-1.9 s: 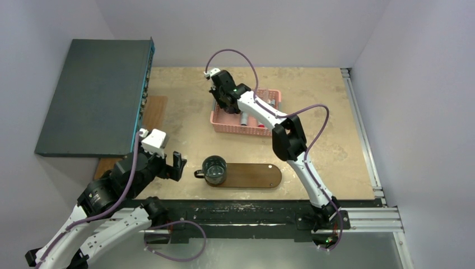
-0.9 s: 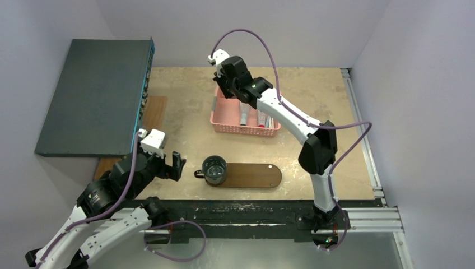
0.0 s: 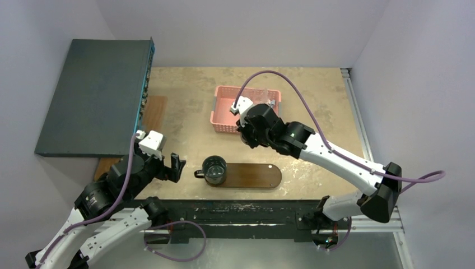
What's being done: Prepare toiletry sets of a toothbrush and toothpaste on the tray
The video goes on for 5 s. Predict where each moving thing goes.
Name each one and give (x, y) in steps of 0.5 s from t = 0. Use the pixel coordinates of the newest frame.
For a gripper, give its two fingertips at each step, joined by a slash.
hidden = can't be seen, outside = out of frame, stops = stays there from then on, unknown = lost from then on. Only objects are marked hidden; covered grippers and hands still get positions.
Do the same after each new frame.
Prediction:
dark blue mug: (249, 137) hidden (273, 172) stops
robot's right gripper: (244, 134)/(244, 134) (259, 157)/(259, 157) (266, 168)/(266, 168) (264, 170)/(265, 170) (262, 172)/(263, 172) (262, 173)/(262, 173) (261, 174)/(262, 174) (258, 171)/(263, 168) (252, 152)/(260, 148) (253, 122)/(261, 119) (255, 98)/(264, 96)

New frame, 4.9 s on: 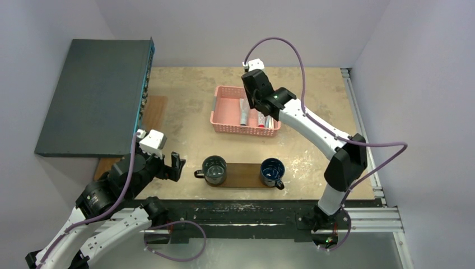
clear plastic holder: (256, 101) (256, 101) (256, 101) (256, 101) (256, 101) (255, 102) (254, 104) (252, 106) (250, 110) (248, 113) (247, 113)
robot's right gripper: (255, 99)/(264, 97) (256, 90)/(263, 85) (255, 92)/(261, 86) (256, 93)/(262, 87) (258, 97)/(263, 91) (257, 101)/(262, 94) (251, 105)/(254, 98) (250, 105)/(254, 97) (248, 108)/(252, 100) (251, 115)/(254, 110) (252, 113)/(253, 111)

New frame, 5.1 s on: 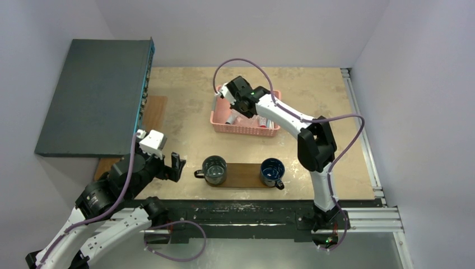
clear plastic holder: (247, 113) (247, 103) (244, 117) (246, 131) (246, 144) (247, 156) (245, 163) (244, 167) (245, 171) stops
robot's right gripper: (251, 111)/(252, 110) (255, 99)/(257, 97) (253, 115)/(255, 114) (251, 132)/(253, 132) (253, 144)/(255, 143) (250, 155)/(252, 154) (248, 162)/(250, 162) (245, 167)/(247, 166) (246, 172)/(249, 172) stops

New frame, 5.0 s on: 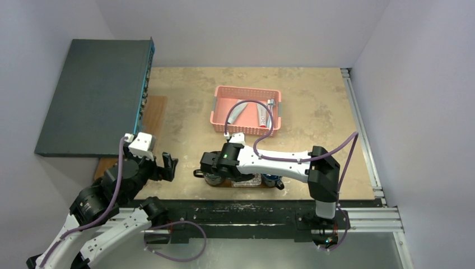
robot's left gripper: (152, 152)/(177, 159) (152, 152)/(177, 159) (152, 152)/(177, 158) (153, 151)/(178, 158) (156, 151)/(181, 158) (164, 151)/(188, 159) (170, 154)/(193, 164) stops
robot's right gripper: (248, 174)/(250, 174) (246, 174)/(251, 173) (244, 170)/(250, 169) (241, 155)/(249, 153) (253, 118)/(260, 116) (250, 107)/(260, 105) (233, 105)/(245, 105) (228, 109)/(241, 111) (228, 111)/(241, 114) (231, 115)/(240, 116) (236, 114)/(240, 115)

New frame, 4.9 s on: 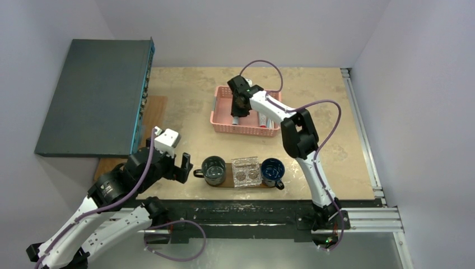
white toothpaste tube with dark cap: (237, 111) (237, 92) (239, 96) (231, 104) (226, 109) (226, 112) (226, 114) (221, 125) (218, 145) (218, 162) (220, 168)
robot's left gripper: (169, 154)/(192, 165) (176, 148)/(199, 159) (196, 139)/(219, 146) (207, 135)/(228, 139) (215, 130)/(232, 131) (221, 129)/(231, 129) (226, 131)/(231, 132) (217, 143)/(223, 144) (210, 163)/(215, 165) (207, 179)/(210, 184) (208, 187)/(209, 192)
robot's right gripper: (235, 115)/(239, 116) (236, 94)/(240, 95) (236, 101)/(239, 102) (229, 107)/(232, 108) (222, 114)/(225, 114) (222, 115)/(226, 115) (220, 116)/(228, 117) (229, 110)/(240, 109) (235, 126)/(244, 117) (233, 145)/(236, 134) (230, 165)/(228, 155)

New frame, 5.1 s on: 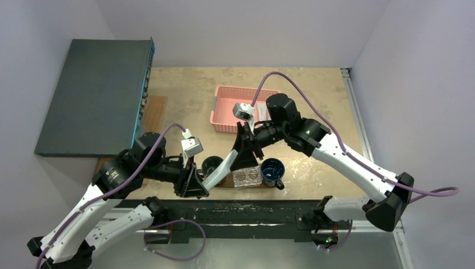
white toothpaste tube with dark cap: (220, 170) (220, 173) (220, 172) (227, 163) (246, 153) (250, 154) (247, 154) (246, 155) (244, 156) (242, 158) (241, 159)
robot's left gripper: (207, 188)/(209, 193) (206, 189)/(208, 195) (205, 181)/(209, 193) (197, 164)/(207, 177) (189, 161)/(202, 173) stops
robot's right gripper: (230, 168)/(228, 159) (230, 167)/(230, 167) (230, 165)/(230, 165) (237, 156)/(237, 156) (252, 147)/(252, 147) (254, 151)/(254, 150) (250, 150)/(250, 150) (248, 152)/(248, 152) (245, 154)/(245, 154) (242, 156)/(242, 156) (241, 156)/(241, 156)

